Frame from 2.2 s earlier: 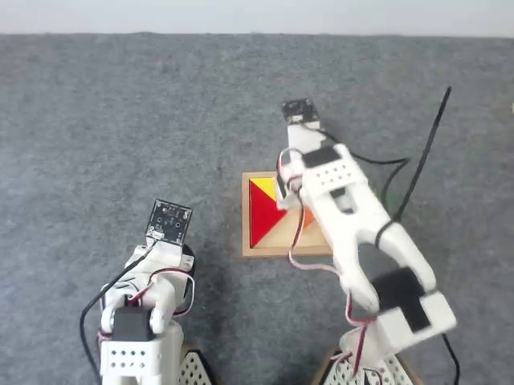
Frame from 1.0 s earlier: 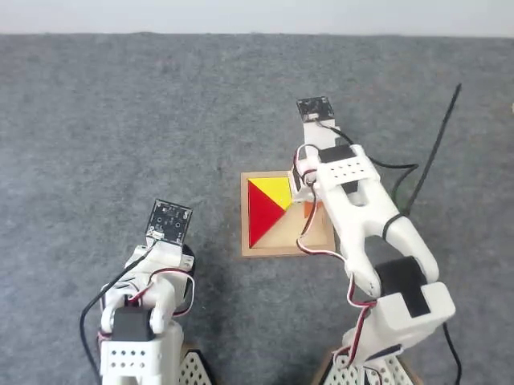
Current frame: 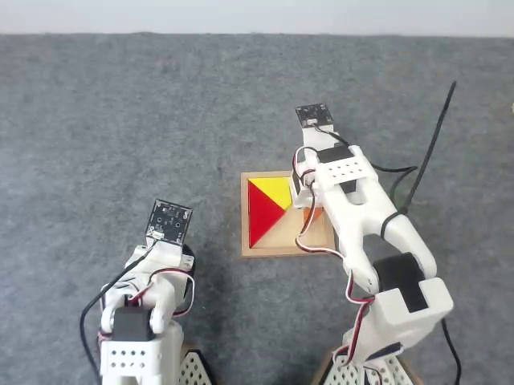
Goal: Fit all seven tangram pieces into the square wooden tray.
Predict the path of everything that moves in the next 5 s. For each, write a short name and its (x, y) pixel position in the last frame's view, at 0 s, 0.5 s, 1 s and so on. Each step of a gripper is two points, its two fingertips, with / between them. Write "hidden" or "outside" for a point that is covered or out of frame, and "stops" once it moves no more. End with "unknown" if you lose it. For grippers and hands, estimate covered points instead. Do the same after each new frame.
small brown triangle: hidden hidden hidden (366, 204) (361, 203) (355, 206) (347, 211) (344, 209) (341, 205) (344, 205) (321, 200)
right gripper: (304, 201)/(324, 197) (309, 194)/(328, 191) (337, 190)/(356, 189) (356, 188)/(375, 188) (354, 188)/(372, 188) (355, 193)/(372, 193) (350, 203)/(369, 202) (339, 206)/(359, 204) (333, 201)/(353, 199) (337, 201)/(349, 199) (318, 197)/(329, 195)

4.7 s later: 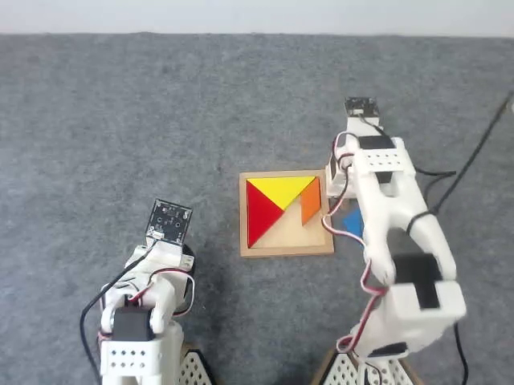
small brown triangle: (344, 201) (305, 199) (304, 205) (294, 213) (292, 221) (292, 221) (292, 221) hidden hidden hidden hidden
right gripper: (338, 197)/(349, 195) (304, 198)/(315, 195) (300, 201)/(310, 198) (288, 211)/(298, 208) (288, 219)/(300, 215) (288, 219)/(300, 215) (293, 216)/(306, 212) (290, 226)/(302, 221) (289, 224)/(301, 219) (287, 227)/(299, 222) (280, 242)/(292, 236)

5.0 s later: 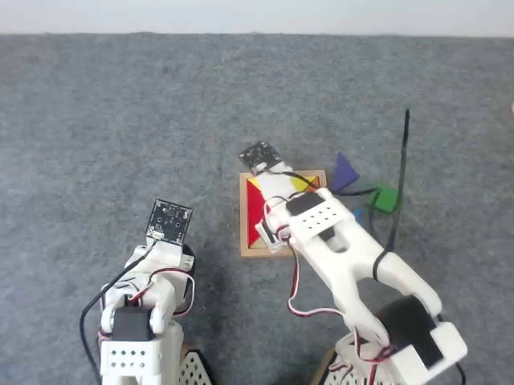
small brown triangle: hidden (281, 236) (286, 237) hidden hidden hidden (308, 214) (314, 212) (311, 215) (307, 220) (306, 221)
right gripper: (280, 242)/(292, 236) (288, 241)/(300, 235) (292, 243)/(304, 237) (291, 239)/(303, 234) (288, 236)/(300, 231) (293, 231)/(305, 227) (304, 214)/(315, 210) (308, 206)/(320, 202) (305, 209)/(316, 205) (300, 214)/(311, 210) (299, 213)/(310, 209)

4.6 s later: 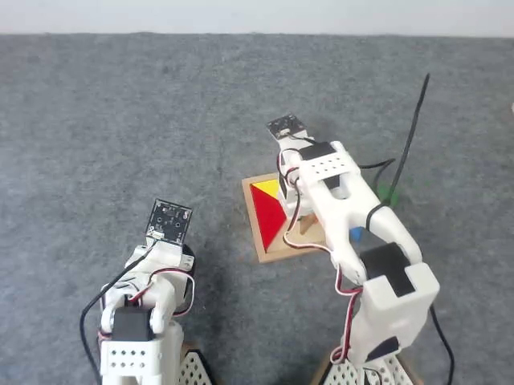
small brown triangle: (306, 221) (306, 221) (307, 221) (306, 222) (305, 224) (294, 232) (297, 229) (304, 211) (303, 206) stops
right gripper: (299, 215)/(310, 211) (298, 213)/(310, 209) (298, 211)/(309, 207) (297, 212)/(308, 207) (295, 217)/(306, 212) (285, 225)/(297, 220) (289, 226)/(301, 221) (299, 212)/(312, 207) (299, 202)/(316, 196) (328, 198)/(348, 194) (365, 195)/(386, 195)

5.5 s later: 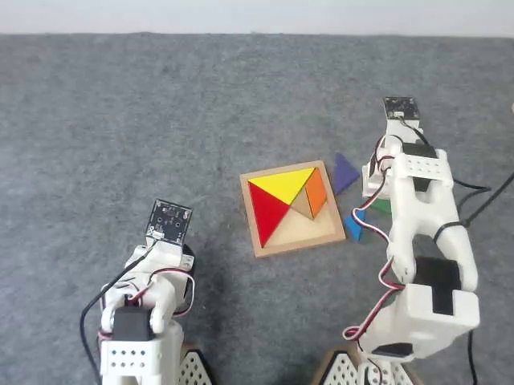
green square: (384, 198) (381, 195) (383, 193) (344, 207) (305, 220) (291, 225) (296, 224) (298, 225) (295, 226) (292, 229) (293, 232)
right gripper: (370, 194)/(398, 195) (367, 191)/(397, 192) (369, 188)/(397, 190) (332, 206)/(357, 200) (294, 223)/(316, 211) (280, 230)/(302, 214) (284, 221)/(305, 207) (285, 211)/(304, 198) (279, 221)/(297, 208) (275, 233)/(293, 221) (293, 234)/(309, 223)

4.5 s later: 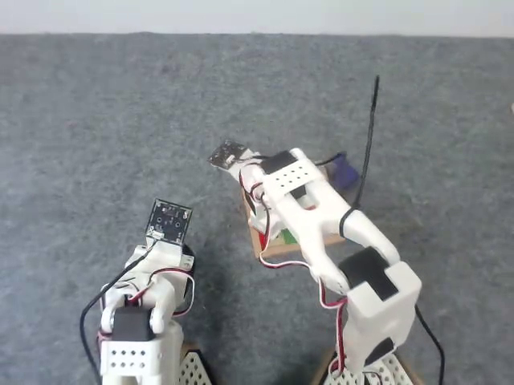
small brown triangle: hidden hidden (304, 213) (304, 213) hidden hidden hidden hidden (299, 203) stops
right gripper: (275, 233)/(293, 221) (293, 234)/(309, 223) (310, 235)/(325, 225) (313, 232)/(327, 223) (303, 225)/(317, 216) (296, 238)/(309, 228) (296, 246)/(309, 236) (305, 226)/(319, 218) (316, 219)/(330, 212) (321, 219)/(336, 212) (327, 218)/(342, 212)

